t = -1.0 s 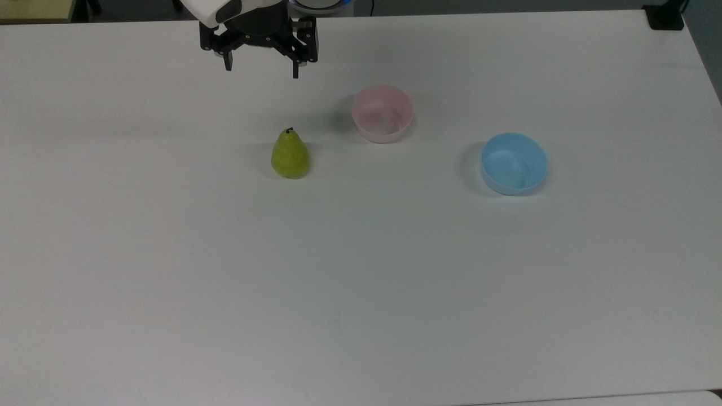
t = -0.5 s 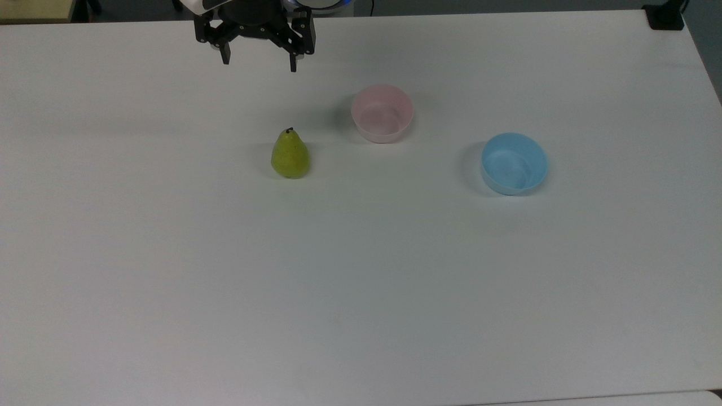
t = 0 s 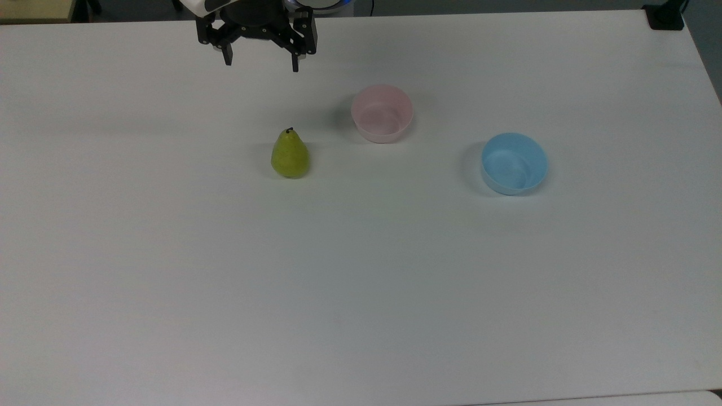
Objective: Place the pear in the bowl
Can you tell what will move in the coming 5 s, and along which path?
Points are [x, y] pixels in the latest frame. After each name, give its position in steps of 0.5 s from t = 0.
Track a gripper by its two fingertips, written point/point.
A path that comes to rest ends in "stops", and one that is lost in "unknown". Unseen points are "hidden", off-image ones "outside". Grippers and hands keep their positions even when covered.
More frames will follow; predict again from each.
green pear: [290, 155] [290, 155] [290, 155] [290, 154] [289, 150] [300, 129] [344, 101] [380, 95] [376, 103] [374, 110] [375, 111]
gripper: [235, 61]/[294, 67] [249, 94]/[303, 98] [265, 135]/[314, 138] [272, 152]/[316, 153] [279, 154]/[310, 154] [275, 125]/[309, 126] [331, 101]/[364, 98] [371, 96]/[401, 90] [373, 107]/[403, 100] [370, 112]/[413, 104] [339, 96]/[392, 93]

